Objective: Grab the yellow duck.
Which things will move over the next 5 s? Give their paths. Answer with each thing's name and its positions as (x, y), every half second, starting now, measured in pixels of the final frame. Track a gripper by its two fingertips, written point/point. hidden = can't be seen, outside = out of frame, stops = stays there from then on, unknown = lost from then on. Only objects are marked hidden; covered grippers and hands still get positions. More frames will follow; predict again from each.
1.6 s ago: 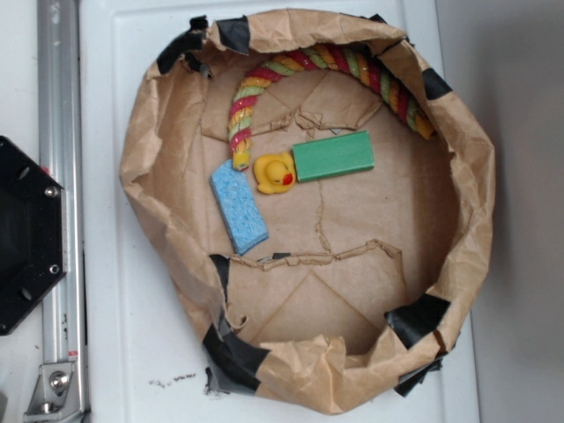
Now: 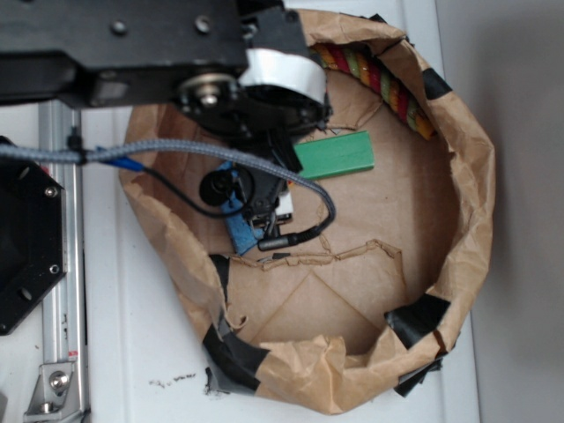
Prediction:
yellow rubber duck: (275, 173) (275, 173) (275, 173) hidden hidden (275, 173) (275, 173) hidden hidden (282, 171) (293, 169)
green block: (334, 157) (334, 157) (334, 157) (334, 157) (335, 157) (336, 156) (336, 156) (336, 156) (336, 156) (341, 154) (350, 151)
robot's right gripper: (261, 103)/(275, 197) (273, 95)/(280, 183) (276, 99)/(274, 181) (281, 100)/(285, 179) (290, 105)/(298, 183) (288, 111)/(295, 188) (288, 111)/(295, 187) (290, 118)/(295, 197) (287, 96)/(296, 175) (291, 88)/(304, 165) (288, 83)/(300, 158)

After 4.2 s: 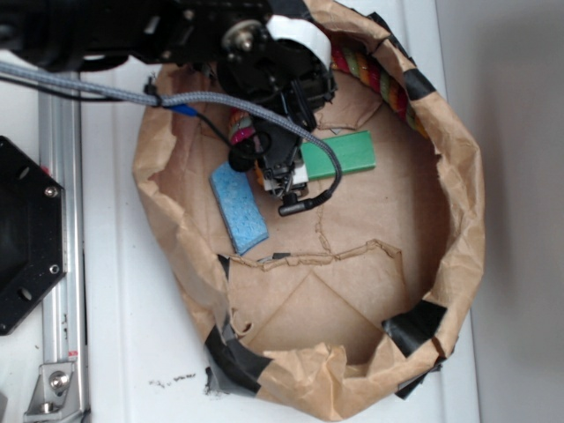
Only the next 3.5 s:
yellow rubber duck: (275, 173) (286, 171) (297, 168) (304, 167) hidden hidden hidden hidden
green block: (336, 156) (345, 153) (354, 150) (361, 147) stops
blue sponge: (239, 207) (233, 208) (227, 208) (222, 209) (217, 208) (212, 207) stops
robot's right gripper: (287, 94)/(298, 173) (291, 82)/(304, 158) (294, 106)/(301, 181) (275, 174)/(271, 248) (274, 184)/(268, 259) (274, 179)/(270, 243) (277, 177)/(276, 230) (288, 171)/(288, 227)

